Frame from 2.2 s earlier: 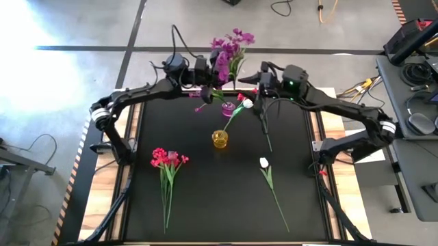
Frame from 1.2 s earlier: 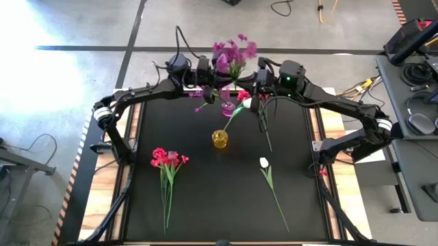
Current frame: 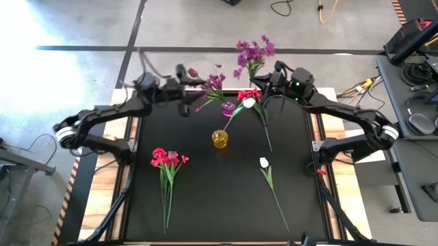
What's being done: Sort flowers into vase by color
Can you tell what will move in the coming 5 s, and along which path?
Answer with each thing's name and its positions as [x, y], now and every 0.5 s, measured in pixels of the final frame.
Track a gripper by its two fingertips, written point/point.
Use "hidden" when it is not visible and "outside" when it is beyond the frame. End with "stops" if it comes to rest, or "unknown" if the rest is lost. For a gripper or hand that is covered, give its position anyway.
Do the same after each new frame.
purple flower bunch: [254, 57] [247, 61] [252, 57] [258, 51] [248, 54] [239, 62] [233, 70] [233, 72] [233, 74] [233, 77] [232, 82]
left gripper: [206, 81]/[204, 93] [184, 88]/[186, 97] [178, 90]/[181, 98] stops
right gripper: [250, 79]/[250, 81] [241, 83]/[241, 85] [244, 79]/[244, 81] [249, 73]/[249, 75] [239, 79]/[239, 81] [233, 85]/[233, 87] [231, 89]/[231, 91] [230, 90]/[230, 92] [229, 91]/[229, 93] [228, 92]/[228, 94] [230, 86]/[230, 96]

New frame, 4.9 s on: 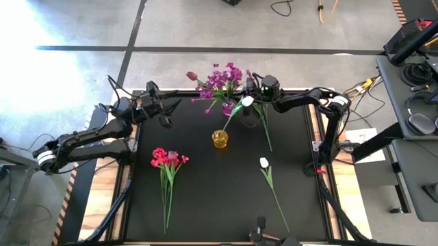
purple flower bunch: [231, 82] [234, 81] [235, 82] [233, 77] [232, 79] [234, 79] [239, 81] [246, 87] stops
white tulip: [236, 111] [236, 112] [236, 118] [237, 119] [238, 120] [246, 125] [251, 137] [253, 143] stops
left gripper: [179, 90]/[182, 99] [179, 91]/[182, 99] [179, 91]/[182, 99] [179, 91]/[183, 99] [179, 91]/[183, 99] [180, 91]/[183, 100] [180, 92]/[183, 100] [181, 92]/[183, 100] [185, 103]/[186, 109] [185, 127]/[185, 133] [189, 174]/[183, 180]
right gripper: [229, 87]/[229, 96] [233, 85]/[232, 96] [233, 82]/[233, 94] [231, 75]/[229, 86] [229, 74]/[228, 85] [238, 72]/[236, 82] [247, 70]/[245, 80] [259, 73]/[257, 83] [263, 87]/[260, 95] [269, 94]/[266, 101] [270, 95]/[268, 100]

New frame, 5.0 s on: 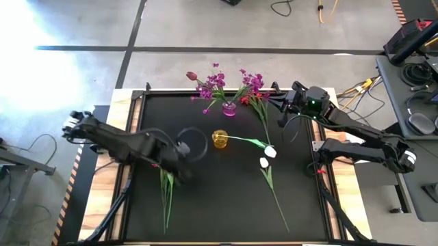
purple flower bunch: [248, 87] [248, 87] [248, 87] [248, 87] [248, 87] [248, 87] [248, 87] [248, 87] [249, 87] [253, 88] [257, 89]
mauve tulip: [171, 182] [171, 182] [171, 182] [172, 182] [172, 182] [187, 172] [195, 148] [207, 115] [218, 92] [222, 87] [226, 82]
mauve tulip: [206, 88] [206, 88] [206, 88] [206, 88] [206, 88] [206, 88] [206, 88] [206, 88] [207, 87] [211, 85] [215, 82]
red flower bunch: [167, 177] [167, 177] [167, 177] [167, 177] [167, 176] [170, 171] [176, 166] [178, 163] stops
left gripper: [189, 174]/[183, 180] [180, 193]/[171, 197] [175, 200]/[167, 203] [173, 198]/[168, 201] [170, 197]/[168, 198] [181, 185]/[179, 187] [190, 161]/[189, 163] [206, 129]/[206, 131] [221, 105]/[221, 107] [226, 98]/[226, 100] [231, 91]/[232, 93]
right gripper: [270, 95]/[268, 100] [266, 105]/[266, 108] [265, 109]/[265, 111] [264, 109]/[264, 111] [264, 109]/[264, 111] [265, 108]/[265, 110] [269, 104]/[268, 106] stops

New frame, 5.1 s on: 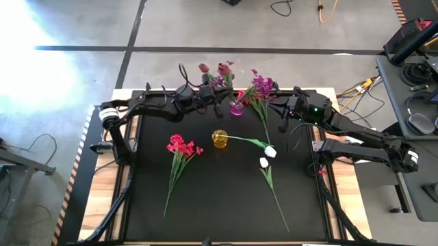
mauve tulip: [227, 81] [227, 81] [228, 81] [235, 81] [236, 80] [236, 80] [237, 81] [233, 89] [230, 94] stops
left gripper: [232, 90]/[233, 92] [233, 90]/[234, 93] [234, 91]/[235, 93] [237, 91]/[238, 93] [237, 92]/[239, 93] [237, 92]/[239, 94] [237, 93]/[239, 94] [230, 93]/[240, 99] [226, 92]/[241, 101] [225, 92]/[240, 101] [219, 91]/[235, 100]

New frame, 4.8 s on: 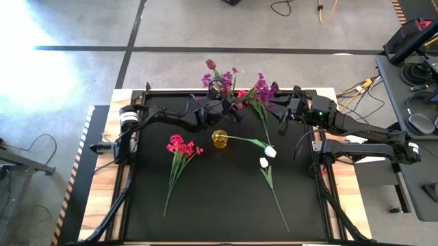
white tulip: [253, 143] [253, 143] [253, 143] [253, 143] [250, 144] [244, 145] [224, 130] [208, 115] stops
yellow glass vase: [220, 139] [220, 139] [220, 139] [220, 139] [218, 138] [215, 136] [205, 127] [196, 120] stops
left gripper: [223, 91]/[239, 100] [214, 92]/[229, 100] [208, 96]/[219, 104] [199, 100]/[205, 105] [189, 103]/[194, 103] [189, 100]/[193, 99] stops
right gripper: [268, 100]/[266, 109] [268, 100]/[266, 109] [268, 102]/[266, 109] [269, 107]/[267, 113] [265, 115]/[264, 118] [256, 114]/[255, 118] [248, 113]/[247, 116] [245, 112]/[245, 114] [246, 112]/[245, 114] [246, 109]/[244, 111] [245, 107]/[243, 109]

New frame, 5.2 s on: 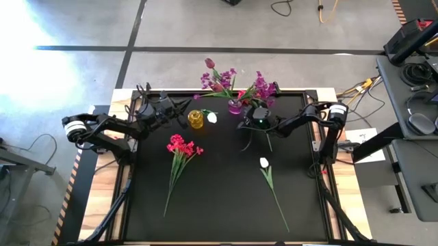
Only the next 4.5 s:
white tulip: [207, 115] [207, 115] [207, 115] [207, 115] [207, 115] [207, 115] [214, 121] [218, 128] [214, 134] [213, 135]
yellow glass vase: [196, 120] [196, 120] [196, 120] [196, 120] [196, 120] [196, 120] [201, 124] [207, 128] stops
left gripper: [188, 100]/[192, 99] [188, 100]/[192, 99] [187, 100]/[191, 99] [185, 102]/[188, 102] [183, 107]/[185, 108] [186, 113]/[187, 115] [195, 116]/[195, 118] [203, 118]/[203, 120] [205, 120]/[205, 122] [203, 122]/[203, 124]
right gripper: [245, 106]/[243, 108] [243, 104]/[241, 106] [242, 103]/[240, 105] [245, 105]/[243, 107] [250, 108]/[248, 110] [257, 111]/[255, 114] stops

